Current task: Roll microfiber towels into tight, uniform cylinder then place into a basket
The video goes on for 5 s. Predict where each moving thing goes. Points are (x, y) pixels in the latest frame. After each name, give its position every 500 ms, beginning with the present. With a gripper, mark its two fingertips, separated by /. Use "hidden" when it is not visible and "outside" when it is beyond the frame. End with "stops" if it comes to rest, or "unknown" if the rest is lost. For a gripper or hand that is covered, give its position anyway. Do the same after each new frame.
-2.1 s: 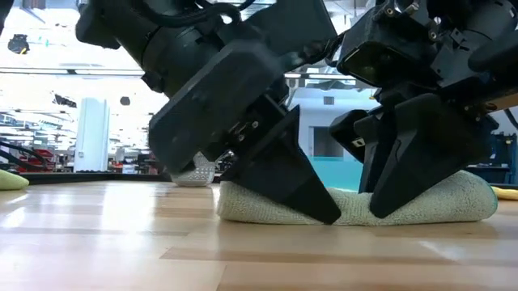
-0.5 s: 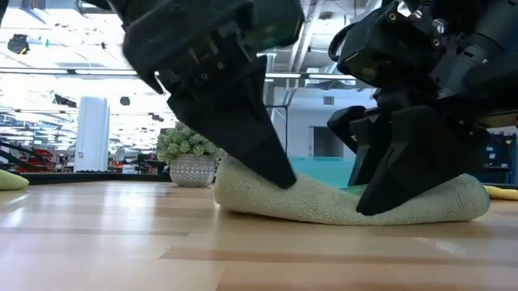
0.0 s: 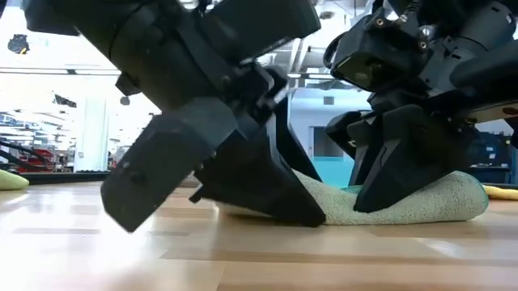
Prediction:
light green microfiber towel: (352, 198) (352, 198) (348, 194) (344, 196) (342, 194) (340, 190) (335, 190) (334, 191) (335, 193) (339, 195) (335, 197)
robot's left gripper: (320, 193)/(319, 221) (293, 208)/(293, 223) (290, 232)/(290, 232) (288, 231)/(288, 232) (280, 189)/(281, 204) (326, 158)/(321, 198) (303, 164)/(303, 203) (283, 222)/(282, 231) (290, 223)/(290, 224) (297, 235)/(297, 235) (285, 215)/(285, 216)
robot's right gripper: (368, 226)/(357, 223) (368, 226)/(354, 222) (379, 153)/(353, 150) (353, 214)/(324, 195) (350, 214)/(347, 213) (345, 205)/(340, 207) (332, 201)/(329, 204) (332, 201)/(327, 204) (338, 143)/(327, 151) (376, 161)/(346, 154) (407, 194)/(371, 185)

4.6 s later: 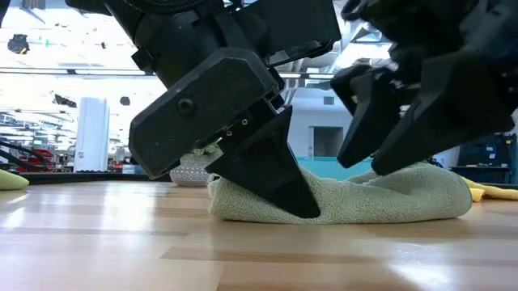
light green microfiber towel: (340, 196) (334, 198) (330, 198) (326, 195) (327, 196) (334, 198) (335, 199) (334, 200) (331, 198) (327, 195) (323, 192)
robot's left gripper: (297, 234)/(297, 235) (282, 214)/(282, 215) (253, 211)/(246, 226) (281, 126)/(273, 150) (291, 197)/(285, 225) (275, 225)/(274, 227) (275, 228)/(274, 229) (277, 227)/(276, 229) (279, 223)/(278, 229) (282, 139)/(271, 167) (287, 171)/(279, 197)
robot's right gripper: (380, 169)/(344, 162) (417, 195)/(387, 188) (423, 207)/(415, 207) (408, 205)/(401, 206) (410, 202)/(403, 204) (449, 202)/(425, 209) (447, 104)/(396, 123) (378, 182)/(337, 170) (367, 229)/(354, 221) (356, 183)/(350, 185) (353, 175)/(349, 180)

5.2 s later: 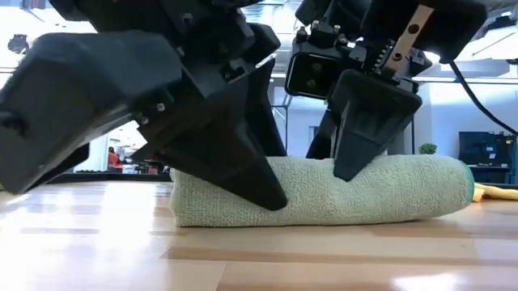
light green microfiber towel: (321, 191) (328, 192) (321, 197) (319, 199) (318, 200) (316, 200) (340, 184) (364, 196) (360, 209) (356, 221) (372, 227)
robot's left gripper: (288, 179)/(281, 202) (257, 202)/(253, 210) (234, 214)/(233, 216) (233, 215)/(233, 217) (234, 215)/(233, 217) (229, 220)/(228, 222) (214, 206)/(212, 208) (162, 196)/(141, 213) (212, 154)/(190, 171) (231, 230)/(196, 260) (241, 220)/(182, 265)
robot's right gripper: (344, 175)/(342, 178) (358, 174)/(349, 184) (381, 150)/(361, 166) (430, 158)/(397, 160) (429, 189)/(375, 175) (446, 212)/(426, 207) outside outside outside outside outside

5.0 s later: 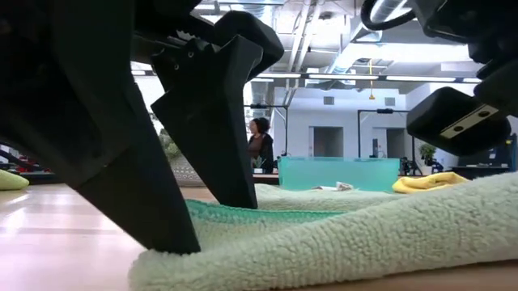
light green microfiber towel: (372, 227) (388, 234) (393, 215) (385, 216) (378, 218) (367, 214) (356, 209) (360, 207) (375, 206) (369, 206) (370, 207)
robot's left gripper: (241, 220)/(182, 265) (256, 217)/(195, 263) (301, 189)/(283, 201) (332, 203)/(331, 205) (275, 152)/(275, 153) (296, 195)/(296, 195) (312, 161)/(312, 161) (272, 199)/(272, 199) (280, 185)/(280, 185) (279, 176)/(279, 176) (361, 148)/(343, 164)

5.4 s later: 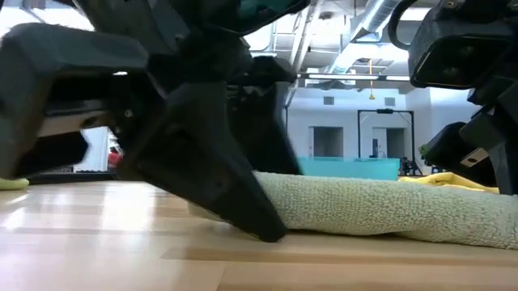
light green microfiber towel: (371, 208) (373, 205) (375, 205) (379, 200) (385, 191) (390, 191) (390, 200) (390, 205) stops
robot's left gripper: (307, 203)/(284, 239) (259, 223)/(255, 229) (263, 234)/(263, 234) (269, 234)/(268, 235) (270, 231)/(270, 232) (276, 148)/(265, 156) (326, 90)/(303, 108) (344, 139)/(339, 163) (341, 181)/(341, 182) (312, 204)/(312, 204) (307, 209)/(307, 209)
robot's right gripper: outside outside outside/(502, 174) outside/(431, 175) (443, 234)/(416, 225) (463, 184)/(448, 187) (450, 209)/(440, 214) (457, 213)/(448, 218) (458, 215)/(449, 218) (467, 214)/(451, 221) (482, 126)/(452, 145)

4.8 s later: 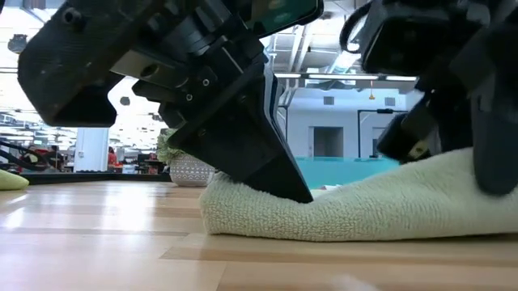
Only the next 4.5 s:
light green microfiber towel: (392, 204) (390, 208) (388, 212) (390, 209) (390, 209) (390, 209) (389, 210) (385, 211) (379, 207) (374, 208)
robot's left gripper: (307, 208)/(307, 208) (307, 209)/(307, 209) (313, 193)/(313, 193) (280, 155)/(280, 155) (265, 177)/(265, 177) (238, 186)/(238, 186) (276, 186)/(276, 186) (248, 203)/(248, 203) (234, 209)/(234, 209) (235, 183)/(235, 183)
robot's right gripper: (502, 189)/(463, 206) (478, 117)/(467, 124) (475, 201)/(473, 202) (483, 204)/(481, 205) (479, 205)/(476, 206) (479, 204)/(472, 207) (467, 203)/(463, 204) (495, 171)/(485, 176) outside/(511, 158) (473, 194)/(469, 195)

